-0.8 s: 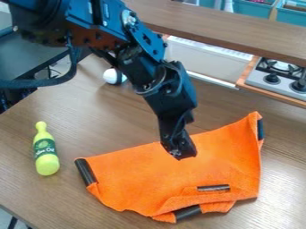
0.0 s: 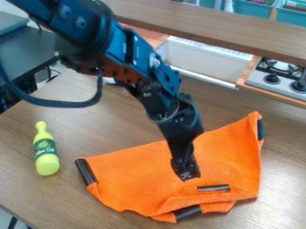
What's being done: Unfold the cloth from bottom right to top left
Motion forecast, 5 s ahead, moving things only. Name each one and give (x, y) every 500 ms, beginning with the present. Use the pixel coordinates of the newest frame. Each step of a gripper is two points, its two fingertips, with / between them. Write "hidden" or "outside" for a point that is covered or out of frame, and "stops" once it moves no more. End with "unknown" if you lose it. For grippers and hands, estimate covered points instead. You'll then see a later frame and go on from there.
orange cloth with black tape: (178, 172) (178, 172) (178, 172) (178, 173) (178, 172) (178, 173) (178, 174) (178, 174) (177, 173) (177, 171) (178, 165)
black robot gripper: (185, 180)/(195, 176) (197, 191)/(197, 184) (204, 202)/(200, 192) (208, 208)/(202, 196) (211, 203)/(204, 191) (212, 204)/(205, 191) (212, 210)/(205, 196) (210, 213)/(204, 199) (207, 193)/(201, 181) (204, 155)/(197, 145) (190, 125)/(182, 120)

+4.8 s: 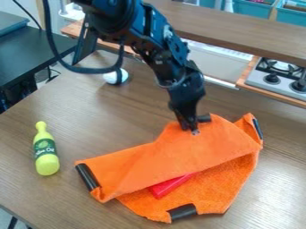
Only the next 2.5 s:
orange cloth with black tape: (179, 168) (176, 160) (173, 154) (170, 151) (168, 148) (167, 146)
black robot gripper: (195, 133)/(188, 127) (182, 112)/(173, 110) (169, 97)/(159, 98) (159, 91)/(149, 93) (155, 86)/(145, 88) (153, 83)/(144, 85)

